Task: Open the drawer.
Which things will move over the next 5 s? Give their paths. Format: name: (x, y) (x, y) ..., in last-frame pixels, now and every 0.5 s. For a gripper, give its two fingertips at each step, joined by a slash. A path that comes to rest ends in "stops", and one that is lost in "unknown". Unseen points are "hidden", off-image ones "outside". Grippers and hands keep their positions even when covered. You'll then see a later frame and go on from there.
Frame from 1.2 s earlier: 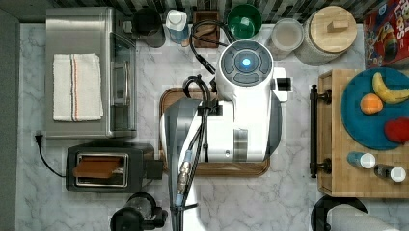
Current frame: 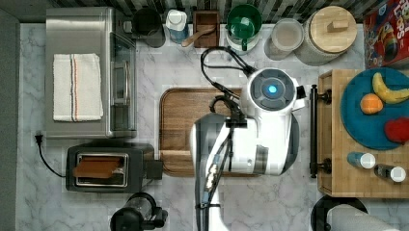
wooden drawer with black handle: (362, 133) (362, 133) (362, 133) (362, 133) (362, 133) (362, 133) (362, 133) (362, 133) (362, 133) (352, 133) (337, 133)
gripper: (269, 120)/(241, 105) (294, 124)/(264, 115) (310, 125)/(279, 120) (326, 129)/(295, 125) (326, 128)/(296, 125) (325, 120)/(296, 120) (330, 120)/(301, 120) (327, 126)/(300, 125) (323, 133)/(296, 132) (319, 135)/(293, 128) (308, 131)/(284, 120)

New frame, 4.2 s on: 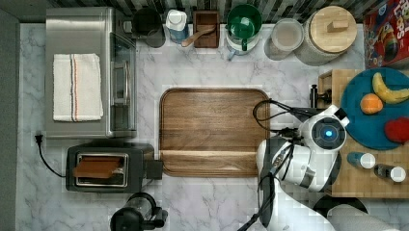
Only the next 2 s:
wooden drawer with black handle: (362, 133) (346, 133) (331, 133) (312, 133) (303, 133)
pale rectangular bar: hidden hidden hidden (321, 148) (313, 148)
gripper: (320, 134)/(293, 132) (317, 135)/(292, 125) (296, 126)/(272, 116) (259, 117)/(234, 112) (251, 119)/(226, 113)

